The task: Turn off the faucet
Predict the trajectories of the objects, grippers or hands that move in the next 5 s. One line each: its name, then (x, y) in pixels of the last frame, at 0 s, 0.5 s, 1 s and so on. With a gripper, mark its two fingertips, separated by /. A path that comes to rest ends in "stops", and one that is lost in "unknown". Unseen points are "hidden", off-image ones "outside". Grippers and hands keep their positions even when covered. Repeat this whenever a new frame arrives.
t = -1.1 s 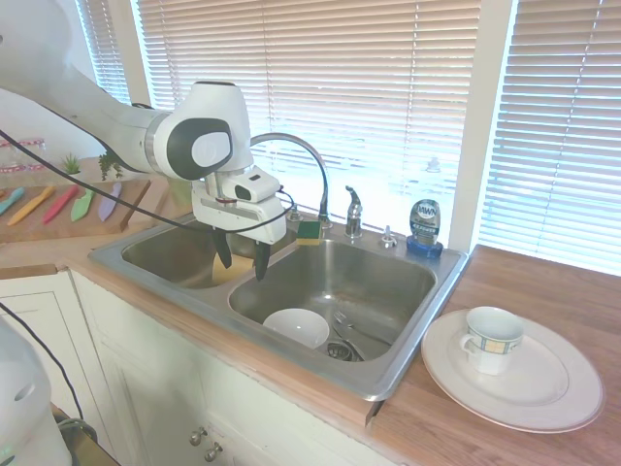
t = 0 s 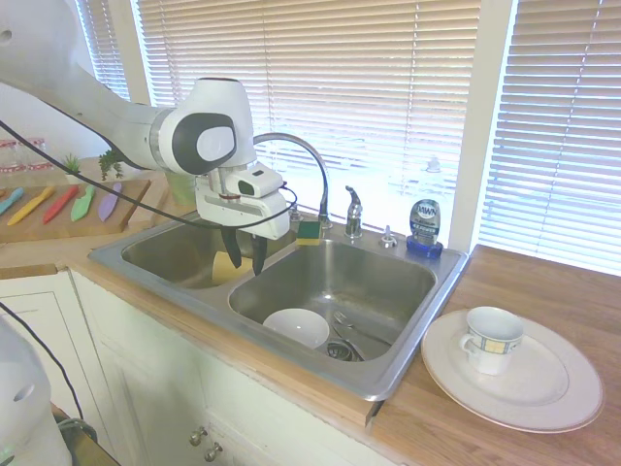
gripper: (262, 270)/(238, 261) (260, 265)/(249, 261) (264, 251)/(264, 251) (303, 209)/(303, 209) (338, 186)/(338, 186) (350, 171)/(350, 171) (353, 177)/(353, 177) (352, 188)/(352, 188) (347, 203)/(347, 203) (330, 221)/(330, 221) (289, 253)/(289, 253)

